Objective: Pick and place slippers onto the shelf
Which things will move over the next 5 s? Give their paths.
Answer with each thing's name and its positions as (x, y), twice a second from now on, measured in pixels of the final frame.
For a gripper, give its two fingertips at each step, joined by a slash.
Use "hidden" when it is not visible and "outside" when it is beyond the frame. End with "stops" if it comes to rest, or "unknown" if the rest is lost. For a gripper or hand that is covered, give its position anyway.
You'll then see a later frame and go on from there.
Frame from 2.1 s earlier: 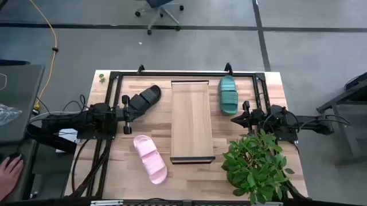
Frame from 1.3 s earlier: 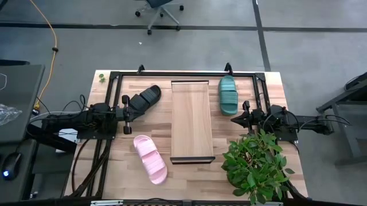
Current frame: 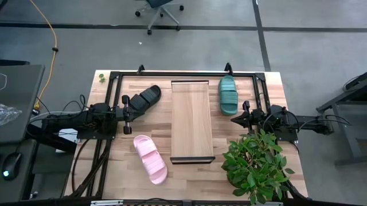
robot's right gripper: (231, 120)/(231, 120) (231, 120)/(231, 120) (231, 121)/(231, 121) (231, 117)/(231, 117) (233, 104)/(233, 104) (251, 85)/(251, 85) (253, 69)/(253, 69) (258, 60)/(258, 60) (242, 65)/(242, 65) (249, 81)/(249, 81) (253, 85)/(253, 85)

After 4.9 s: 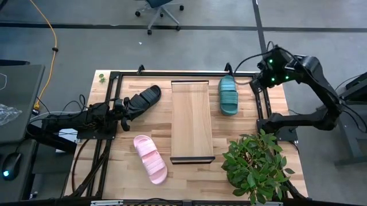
robot's right gripper: (253, 85)/(253, 85) (242, 100)/(242, 100) (235, 108)/(235, 108) (233, 108)/(233, 108) (242, 108)/(242, 108) (235, 107)/(236, 107) (233, 104)/(236, 102) (239, 107)/(241, 105) (242, 109)/(245, 108) (235, 110)/(238, 108) (235, 109)/(236, 107)

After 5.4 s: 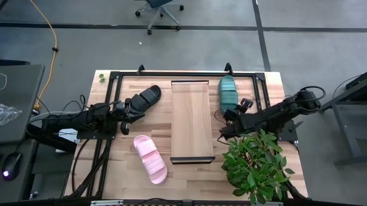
teal slipper: (228, 96) (228, 96) (228, 96) (228, 96) (228, 95) (229, 95) (230, 94) (232, 94) (233, 92) (237, 89) (238, 86)
robot's right gripper: (235, 108)/(236, 105) (233, 108)/(234, 106) (233, 106)/(234, 104) (232, 104)/(234, 102) (232, 101)/(234, 99) (233, 99)/(233, 99) (237, 98)/(237, 98) (239, 95)/(239, 95) (240, 94)/(240, 94) (242, 91)/(242, 91) (247, 85)/(247, 85)

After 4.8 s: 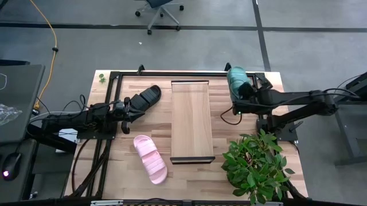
teal slipper: (239, 86) (237, 85) (234, 84) (231, 82) (225, 84) (217, 90) (213, 98) (211, 106) (209, 107) (208, 106) (201, 102)
robot's right gripper: (247, 86)/(247, 86) (248, 83)/(248, 83) (250, 78)/(250, 78) (248, 78)/(248, 78) (238, 78)/(238, 78) (230, 84)/(230, 84) (226, 88)/(226, 88) (223, 95)/(223, 95) (222, 97)/(222, 97) (220, 95)/(220, 95) (214, 91)/(214, 91)

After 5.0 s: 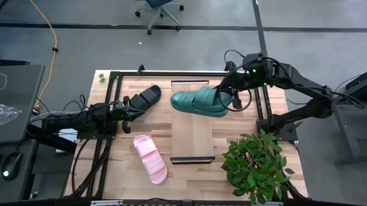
teal slipper: (201, 102) (198, 116) (195, 130) (192, 133) (193, 134) (192, 135) (192, 135) (193, 140) (195, 140) stops
robot's right gripper: (214, 91)/(214, 91) (210, 105)/(210, 105) (205, 119)/(205, 119) (202, 119)/(202, 119) (203, 122)/(203, 122) (205, 126)/(205, 126) (205, 127)/(205, 127) (206, 130)/(206, 130) (207, 133)/(207, 131) (208, 136)/(207, 133) (211, 135)/(208, 129)

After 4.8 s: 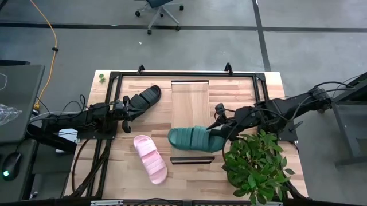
robot's left gripper: (145, 112)/(145, 112) (145, 112)/(145, 112) (145, 112)/(145, 112) (144, 111)/(144, 111) (144, 109)/(144, 109) (138, 101)/(138, 101) (123, 94)/(123, 94) (127, 96)/(128, 96) (135, 113)/(135, 113) (142, 129)/(142, 129) (147, 147)/(147, 147)
robot's right gripper: (209, 134)/(208, 130) (210, 132)/(208, 127) (207, 121)/(206, 114) (207, 100)/(207, 94) (220, 78)/(221, 74) (245, 70)/(246, 66) (233, 81)/(235, 77) (232, 81)/(234, 78) (235, 82)/(237, 78) (235, 85)/(237, 81) (238, 86)/(239, 82)

